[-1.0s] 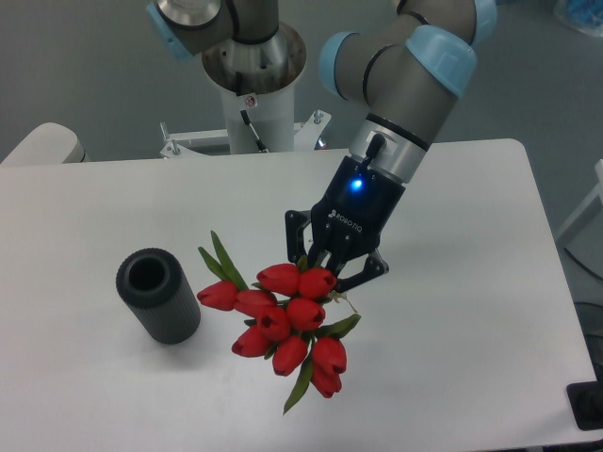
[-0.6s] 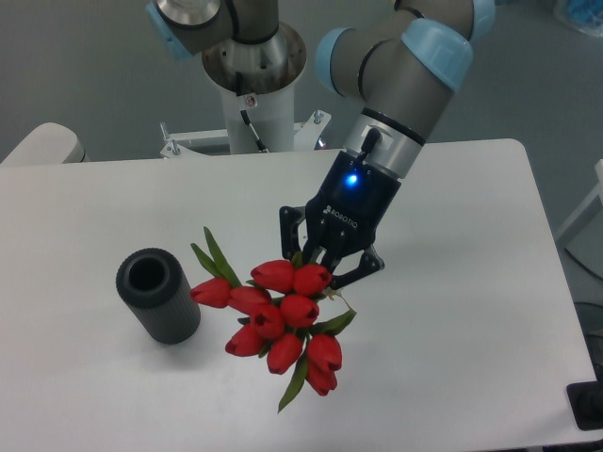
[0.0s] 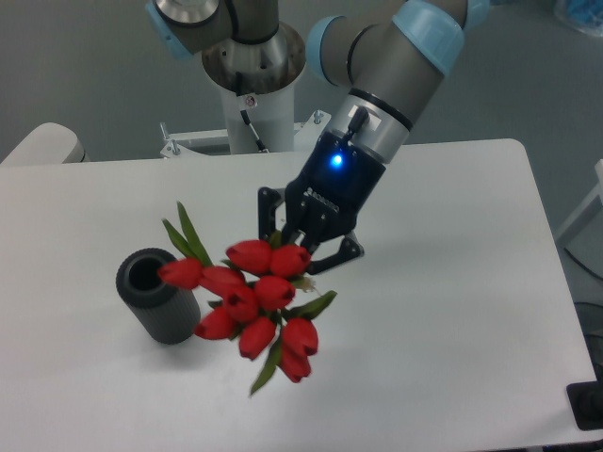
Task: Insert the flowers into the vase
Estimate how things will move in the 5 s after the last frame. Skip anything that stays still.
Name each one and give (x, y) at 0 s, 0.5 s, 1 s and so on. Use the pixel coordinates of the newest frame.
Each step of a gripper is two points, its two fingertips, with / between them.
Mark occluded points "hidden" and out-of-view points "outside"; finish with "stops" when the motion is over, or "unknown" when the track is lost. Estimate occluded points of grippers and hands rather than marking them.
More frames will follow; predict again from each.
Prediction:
red tulip bouquet: (253, 295) (199, 238) (132, 174) (90, 173) (62, 184) (69, 191) (83, 212) (92, 229) (100, 243) (103, 253) (107, 260)
gripper: (273, 297)/(261, 288) (212, 253)/(201, 242) (144, 192)/(135, 181) (102, 199)/(97, 190) (76, 203)/(73, 198) (84, 209)/(80, 202) (99, 230)/(96, 223) (106, 244)/(103, 237) (113, 254)/(109, 245) (114, 263)/(110, 252) (127, 280)/(112, 244)

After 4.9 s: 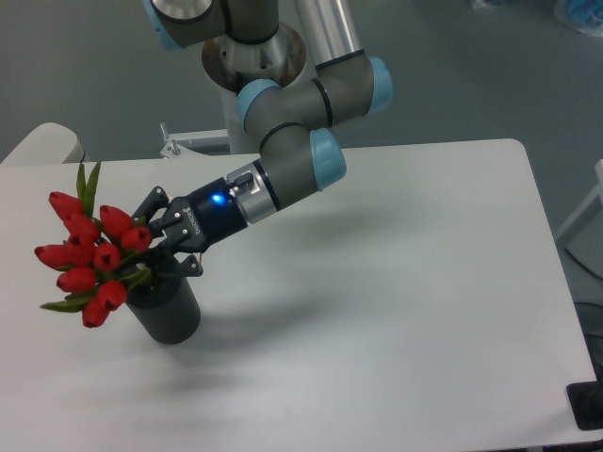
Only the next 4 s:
red tulip bouquet: (103, 257) (120, 268) stops
gripper: (120, 273)/(111, 252) (147, 288)/(122, 233) (161, 285)/(135, 232) (192, 288)/(162, 240) (301, 285)/(257, 246) (420, 258)/(364, 233) (455, 242)/(400, 218) (486, 211)/(437, 179) (495, 209)/(445, 175)

